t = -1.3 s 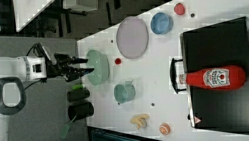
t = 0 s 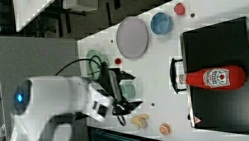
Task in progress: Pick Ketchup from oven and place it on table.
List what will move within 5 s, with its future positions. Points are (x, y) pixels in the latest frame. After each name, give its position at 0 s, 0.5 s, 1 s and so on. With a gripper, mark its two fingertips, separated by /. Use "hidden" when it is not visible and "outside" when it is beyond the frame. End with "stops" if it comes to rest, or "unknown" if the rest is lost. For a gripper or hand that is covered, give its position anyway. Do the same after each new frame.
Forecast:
red ketchup bottle: (215, 78) (215, 78) (214, 78) (214, 76) (205, 72) (152, 63) (124, 62) (131, 73) (139, 82) (150, 75) (153, 77)
black robot gripper: (136, 78)/(142, 102) (162, 72)/(167, 98) (188, 66)/(192, 93) (206, 63)/(208, 89) (203, 63)/(202, 83) (150, 54)/(152, 71) (121, 54)/(125, 68) (128, 67)/(133, 78) (137, 77)/(141, 86) (146, 70)/(151, 81) (128, 64)/(137, 77)

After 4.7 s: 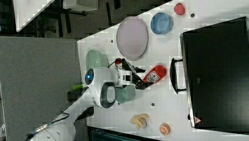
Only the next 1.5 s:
black robot gripper: (146, 71)/(153, 83) (115, 59)/(124, 72) (93, 54)/(103, 69) (86, 60)/(95, 78)

